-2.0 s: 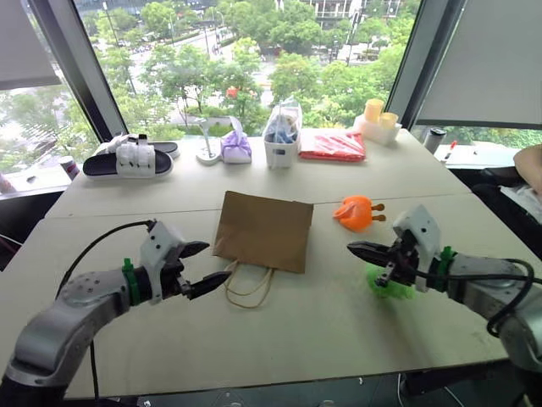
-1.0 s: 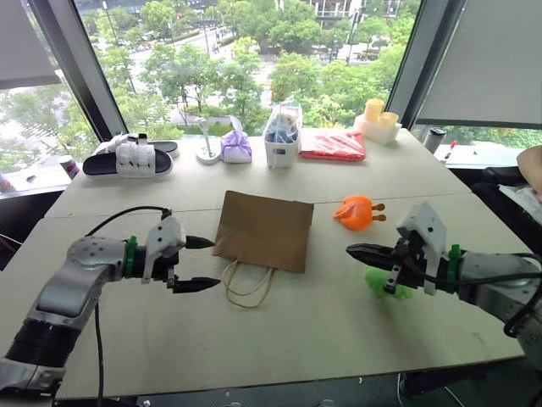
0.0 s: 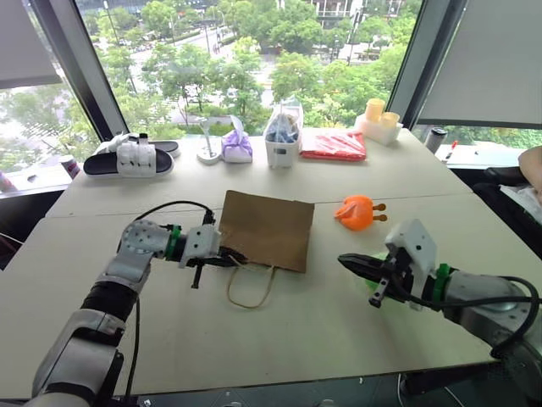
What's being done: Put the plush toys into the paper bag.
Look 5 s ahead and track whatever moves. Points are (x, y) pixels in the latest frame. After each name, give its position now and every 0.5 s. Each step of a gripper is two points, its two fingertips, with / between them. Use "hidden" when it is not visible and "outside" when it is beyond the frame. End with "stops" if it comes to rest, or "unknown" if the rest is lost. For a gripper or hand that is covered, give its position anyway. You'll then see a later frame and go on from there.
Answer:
brown paper bag: (267, 231) (281, 232) (278, 226) (278, 227) (284, 233) (290, 235) (286, 234) (284, 232) (282, 234) (284, 232) (279, 237)
green plush toy: (389, 275) (382, 270) (382, 270) (383, 270) (386, 272) (391, 267) (372, 246) (300, 246) (288, 233) (285, 238) (277, 243)
orange plush toy: (357, 213) (349, 211) (349, 211) (350, 211) (354, 212) (357, 213) (357, 213) (355, 212) (351, 211) (352, 211) (346, 210)
left gripper: (247, 259)/(241, 264) (285, 216)/(285, 220) (268, 154)/(268, 158) (265, 142)/(264, 146) (279, 171)/(278, 174) (288, 187)/(287, 191) (283, 184)/(282, 187) (280, 176)/(279, 179) (284, 177)/(284, 180) (275, 172)/(274, 176) (266, 170)/(265, 174)
right gripper: (338, 257)/(338, 259) (294, 258)/(294, 260) (291, 259)/(290, 262) (310, 261)/(304, 268) (360, 264)/(341, 282) (390, 265)/(374, 283) (367, 244)/(359, 252) (298, 247)/(292, 256) (297, 221)/(287, 235) (353, 187)/(328, 215) (376, 197)/(353, 213)

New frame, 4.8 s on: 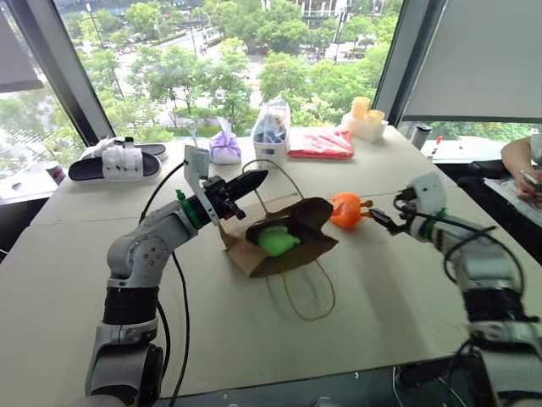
brown paper bag: (279, 237) (279, 238) (282, 232) (280, 228) (276, 228) (271, 220) (268, 214) (269, 212) (267, 208) (281, 211) (295, 211)
green plush toy: (278, 242) (277, 245) (281, 242) (278, 237) (269, 239) (270, 228) (269, 222) (268, 221) (270, 220) hidden hidden
orange plush toy: (346, 210) (346, 209) (384, 194) (327, 223) (293, 223) (294, 221) (293, 217) (293, 215) (289, 209) (290, 201) hidden
left gripper: (268, 170)/(267, 174) (264, 170)/(263, 174) (256, 165)/(256, 169) (261, 163)/(260, 166) (266, 155)/(265, 159) (262, 152)/(261, 156) (257, 149)/(256, 153) (254, 148)/(253, 151) (249, 146)/(249, 150) (259, 159)/(258, 162) (264, 168)/(263, 171)
right gripper: (395, 194)/(368, 210) (349, 200)/(329, 217) (388, 194)/(375, 202) (333, 224)/(321, 233) (301, 220)/(286, 231) (316, 189)/(289, 206) (345, 220)/(313, 239) (349, 249)/(324, 263) (336, 228)/(329, 233) (324, 187)/(323, 190) (322, 173)/(322, 176)

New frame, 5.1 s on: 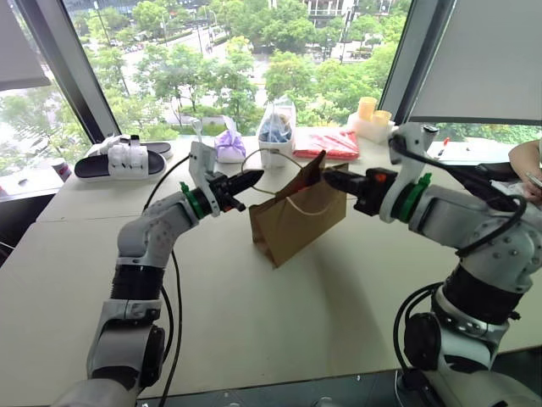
brown paper bag: (298, 211) (298, 211) (299, 210) (301, 209) (301, 209) (300, 209) (301, 210) (303, 210) (306, 219) (299, 234) (290, 240)
left gripper: (264, 170)/(263, 173) (263, 182)/(270, 191) (262, 195)/(277, 209) (264, 206)/(285, 225) (240, 202)/(262, 219) (245, 205)/(265, 220) (265, 210)/(281, 225) (274, 214)/(287, 223) (278, 220)/(282, 224) (261, 227)/(264, 231) (252, 235)/(258, 245)
right gripper: (322, 171)/(322, 175) (323, 192)/(322, 195) (324, 212)/(323, 216) (314, 230)/(313, 232) (306, 226)/(305, 228) (302, 224)/(302, 226) (302, 224)/(302, 226) (303, 224)/(302, 226) (341, 220)/(341, 223) (379, 225)/(379, 227) (384, 226)/(384, 228)

